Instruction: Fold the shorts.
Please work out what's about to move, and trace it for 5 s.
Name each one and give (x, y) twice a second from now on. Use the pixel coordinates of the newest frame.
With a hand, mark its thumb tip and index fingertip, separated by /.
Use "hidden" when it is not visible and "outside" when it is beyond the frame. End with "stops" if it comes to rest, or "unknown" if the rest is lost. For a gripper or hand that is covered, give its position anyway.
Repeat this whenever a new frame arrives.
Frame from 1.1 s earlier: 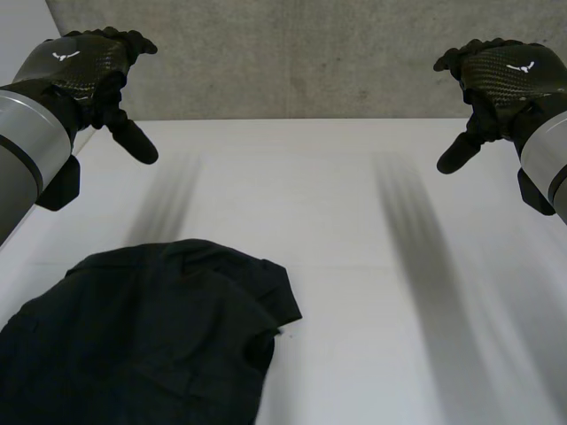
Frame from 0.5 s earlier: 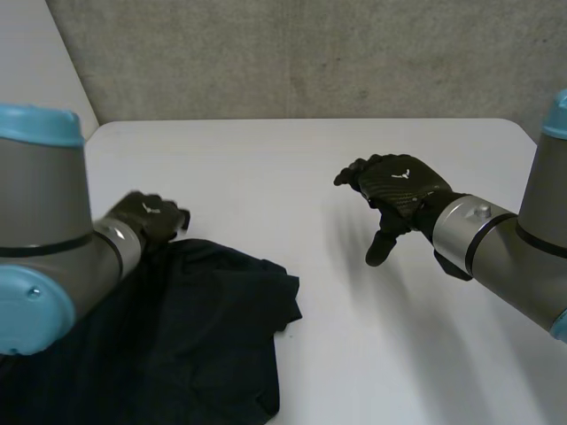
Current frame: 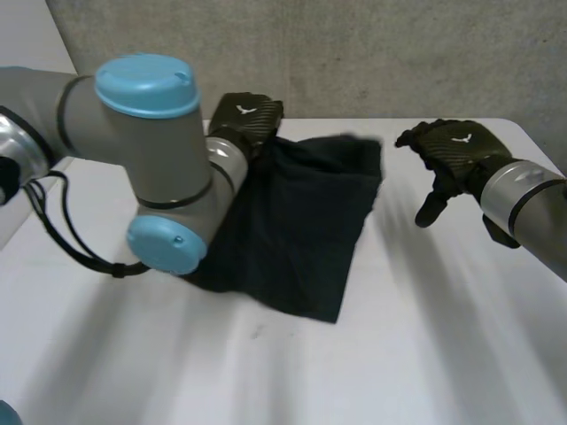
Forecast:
dark green shorts: (277, 226) (301, 256) (292, 270) (225, 228) (204, 210) (275, 244) (276, 237) (274, 203) (279, 201) (291, 250) (291, 250)
left robot hand: (266, 155)/(279, 125) (239, 206)/(256, 150) (187, 213)/(204, 169) (178, 142)/(189, 114) (243, 125)/(253, 84) (280, 214)/(297, 166) (186, 209)/(200, 181) (151, 161)/(161, 137) (149, 127)/(159, 86) (211, 230)/(224, 163) (192, 343)/(221, 279)
right robot hand: (421, 222)/(398, 143) (428, 213)/(408, 134) (426, 214)/(407, 135) (426, 212)/(407, 133) (449, 197)/(433, 117) (435, 223)/(421, 147) (369, 262)/(352, 205) (400, 163)/(390, 128) (417, 104)/(405, 63) (389, 209)/(371, 144) (391, 329)/(363, 267)

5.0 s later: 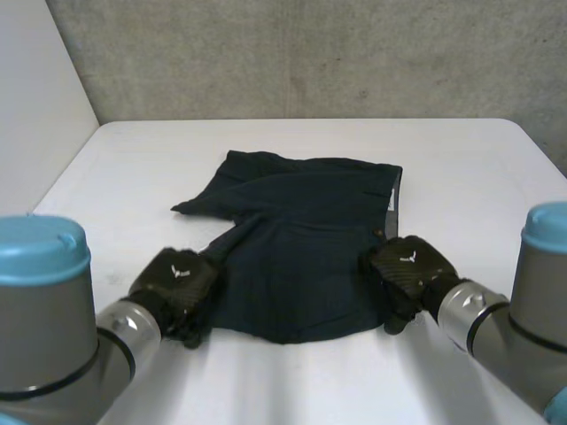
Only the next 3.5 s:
dark green shorts: (291, 250) (291, 243) (285, 247) (279, 250) (277, 253) (291, 258) (306, 263) (315, 267)
left robot hand: (192, 343)/(221, 279) (185, 338)/(208, 290) (177, 304)/(197, 261) (168, 269)/(185, 232) (165, 240)/(180, 207) (187, 231)/(201, 199) (208, 222)/(222, 192) (221, 216)/(235, 188)
right robot hand: (391, 329)/(363, 267) (401, 316)/(380, 273) (390, 334)/(368, 284) (378, 353)/(356, 295) (374, 360)/(352, 300) (399, 325)/(381, 275) (424, 289)/(410, 251) (439, 267)/(428, 236)

